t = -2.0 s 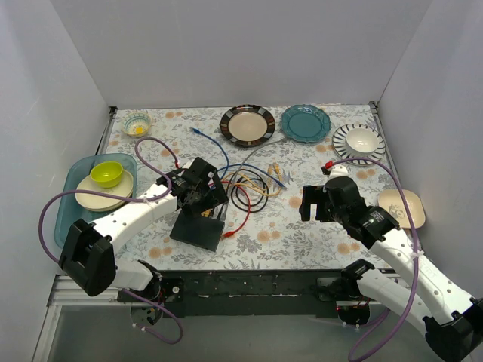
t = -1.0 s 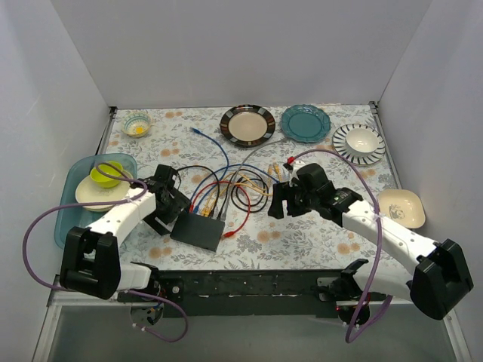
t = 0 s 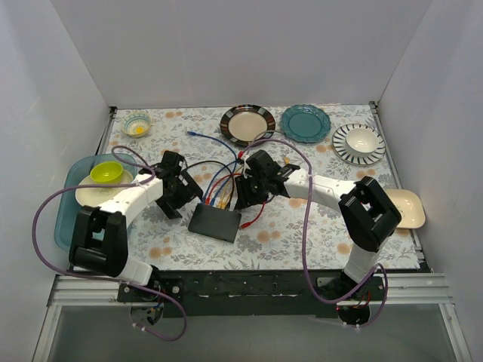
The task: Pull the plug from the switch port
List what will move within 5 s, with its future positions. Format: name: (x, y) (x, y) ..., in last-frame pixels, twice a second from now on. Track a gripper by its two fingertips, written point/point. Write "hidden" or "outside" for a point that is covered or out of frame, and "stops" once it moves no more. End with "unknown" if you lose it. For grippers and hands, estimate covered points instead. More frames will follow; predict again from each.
black network switch: (214, 223) (214, 223) (213, 222) (207, 218) (206, 217) (206, 217) (210, 215) (215, 193) (231, 183) (235, 181) (234, 180)
blue ethernet cable: (244, 177) (244, 177) (246, 179) (250, 184) (256, 198) (258, 202) (267, 221) (254, 246) (231, 243) (226, 240) (215, 244)
blue ethernet cable: (214, 167) (214, 167) (218, 167) (232, 166) (239, 169) (240, 170) (243, 172) (276, 207) (288, 224) (291, 228) (282, 230)
red ethernet cable: (236, 200) (236, 200) (237, 202) (241, 210) (243, 213) (244, 213) (244, 221) (239, 220) (232, 213) (230, 211) (225, 210)
yellow ethernet cable: (254, 183) (254, 183) (255, 184) (259, 190) (265, 202) (266, 205) (268, 215) (264, 239) (236, 245) (228, 246) (225, 244)
yellow ethernet cable: (251, 184) (251, 184) (252, 186) (256, 192) (262, 203) (263, 206) (266, 214) (257, 235) (242, 236) (239, 236) (233, 235)
grey ethernet cable: (255, 167) (255, 167) (256, 169) (258, 178) (266, 189) (268, 192) (277, 200) (283, 234) (268, 241) (263, 243) (258, 242)
black cable: (205, 183) (204, 183) (207, 183) (222, 183) (228, 186) (229, 186) (239, 189) (257, 208) (264, 218) stops
coiled black cable: (255, 185) (255, 185) (257, 188) (262, 201) (265, 211) (266, 213) (264, 224) (247, 242) (228, 239) (223, 238) (215, 237)
robot's left gripper: (181, 216)/(200, 199) (194, 229)/(197, 227) (199, 246)/(200, 244) (197, 240)/(200, 238) (181, 211)/(187, 204) (207, 239)/(212, 235) (219, 250)/(223, 247) (215, 227)/(220, 224) (207, 199)/(212, 195) (189, 199)/(196, 194) (189, 216)/(196, 211)
robot's right gripper: (238, 208)/(246, 205) (236, 211)/(241, 210) (232, 215)/(236, 214) (226, 223)/(228, 222) (220, 185)/(226, 183) (245, 174)/(247, 174) (257, 196)/(258, 196) (262, 223)/(263, 222) (255, 233)/(256, 233) (269, 230)/(271, 229) (241, 234)/(243, 234)

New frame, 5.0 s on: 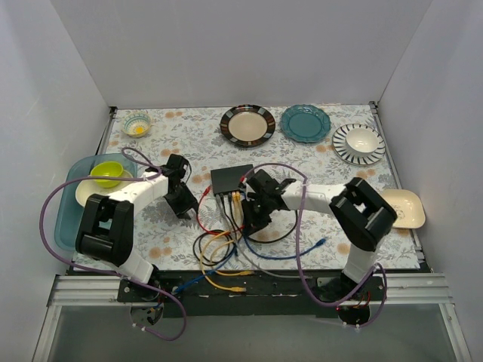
black network switch: (234, 180) (228, 175) (227, 174) (229, 173) (247, 175) (248, 175) (244, 175) stops
blue ethernet cable: (215, 244) (207, 241) (211, 233) (212, 232) (218, 234) stops
blue ethernet cable: (281, 230) (272, 228) (272, 228) (272, 228) (272, 232) (272, 232) (276, 234) stops
red ethernet cable: (225, 210) (216, 202) (215, 201) (216, 201) (228, 199) (229, 199) (231, 206) stops
yellow ethernet cable: (225, 244) (207, 238) (205, 237) (205, 237) (211, 233) stops
yellow ethernet cable: (232, 235) (215, 232) (211, 232) (211, 232) (215, 230) stops
grey ethernet cable: (258, 242) (240, 245) (240, 244) (240, 244) (243, 244) (244, 244) (249, 245) stops
black cable: (263, 220) (255, 215) (254, 214) (255, 214) (262, 216) (263, 216) (267, 216) stops
coiled black cable: (215, 237) (200, 228) (198, 226) (198, 226) (203, 222) stops
robot's left gripper: (189, 218)/(196, 213) (192, 190)/(199, 185) (193, 181)/(199, 176) (201, 174)/(206, 169) (222, 169)/(227, 164) (213, 174)/(223, 162) (214, 186)/(224, 176) (193, 172)/(209, 152) (223, 157)/(236, 142) (237, 170)/(245, 162) (237, 174)/(245, 167)
robot's right gripper: (244, 235)/(246, 234) (254, 210)/(256, 209) (261, 179)/(263, 180) (257, 176)/(258, 177) (270, 178)/(271, 179) (273, 179)/(274, 179) (266, 170)/(267, 170) (276, 176)/(291, 183) (265, 190)/(279, 195) (264, 191)/(275, 195) (263, 195)/(269, 198)

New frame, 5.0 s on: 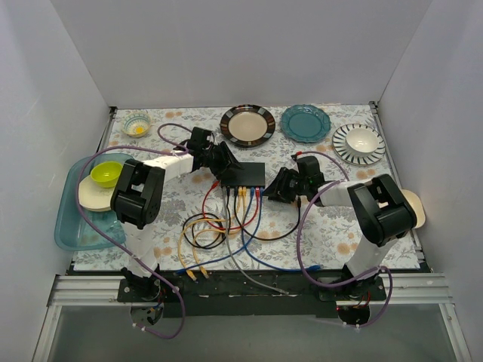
blue ethernet cable: (222, 234) (222, 234) (222, 234) (222, 234) (222, 234) (227, 240) (241, 237) stops
robot's right gripper: (263, 193)/(268, 197) (260, 187)/(265, 190) (261, 187)/(264, 189) (261, 188)/(263, 189) (261, 191)/(263, 191) (273, 200)/(274, 200) (283, 187)/(295, 194) (256, 192)/(261, 195) (254, 188)/(258, 191) stops

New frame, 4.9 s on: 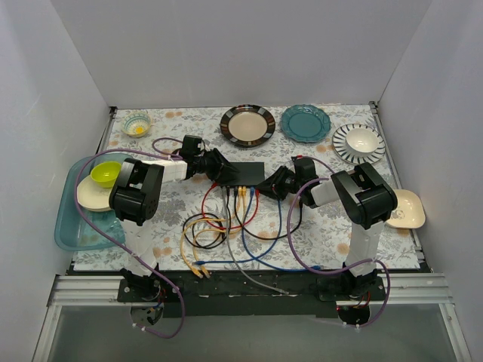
red ethernet cable: (230, 207) (229, 207) (231, 207) (247, 206) stops
robot's left gripper: (235, 178)/(239, 172) (235, 178)/(239, 172) (234, 177)/(238, 171) (232, 177)/(235, 171) (232, 177)/(235, 171) (232, 177)/(235, 171) (231, 177)/(235, 171) (231, 177)/(234, 171) (232, 179)/(235, 172) (231, 167)/(233, 160) (230, 170)/(233, 163)
robot's right gripper: (257, 186)/(259, 189) (258, 189)/(259, 190) (264, 199)/(264, 200) (287, 186)/(296, 191) (253, 186)/(259, 188) (249, 189)/(253, 192) (253, 186)/(257, 190) (253, 186)/(255, 189) (253, 187)/(253, 187) (252, 187)/(255, 190) (250, 185)/(252, 188)

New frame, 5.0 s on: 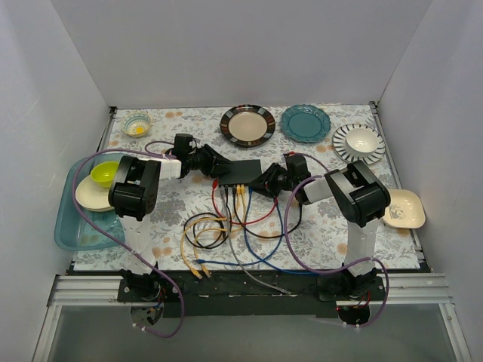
blue ethernet cable: (278, 235) (277, 235) (283, 239) (295, 243) stops
robot's left gripper: (230, 170)/(233, 163) (230, 172)/(233, 165) (231, 172)/(233, 165) (228, 172)/(230, 165) (227, 172)/(230, 165) (227, 173)/(230, 166) (227, 173)/(230, 166) (226, 174)/(229, 167) (226, 176)/(228, 169) (227, 179)/(230, 172) (231, 180)/(233, 173)
robot's right gripper: (249, 184)/(252, 188) (248, 184)/(248, 185) (249, 199)/(250, 199) (270, 190)/(279, 193) (239, 186)/(245, 189) (235, 185)/(240, 189) (237, 184)/(240, 188) (237, 182)/(239, 186) (238, 183)/(238, 184) (242, 191)/(243, 192) (246, 195)/(247, 196)

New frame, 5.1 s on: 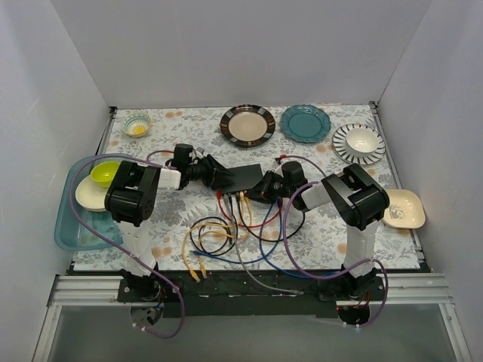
yellow ethernet cable: (217, 236) (217, 238) (222, 239) (226, 238) stops
yellow ethernet cable: (222, 235) (222, 235) (223, 234) (224, 234) (224, 234) (224, 234) (224, 234) (223, 233) (224, 234) (226, 239) (234, 237)
robot's left gripper: (233, 182)/(236, 175) (242, 192)/(246, 185) (238, 185)/(242, 178) (227, 177)/(231, 169) (228, 177)/(231, 169) (228, 179)/(231, 171) (228, 179)/(231, 172) (228, 180)/(231, 173) (232, 186)/(235, 178) (236, 186)/(239, 179) (231, 181)/(234, 173)
robot's right gripper: (246, 196)/(247, 196) (247, 196)/(247, 197) (259, 203)/(259, 203) (263, 189)/(271, 192) (241, 197)/(247, 199) (240, 193)/(243, 197) (240, 190)/(242, 194) (239, 190)/(240, 192) (239, 191)/(240, 192) (243, 203)/(244, 204) (264, 195)/(270, 198)

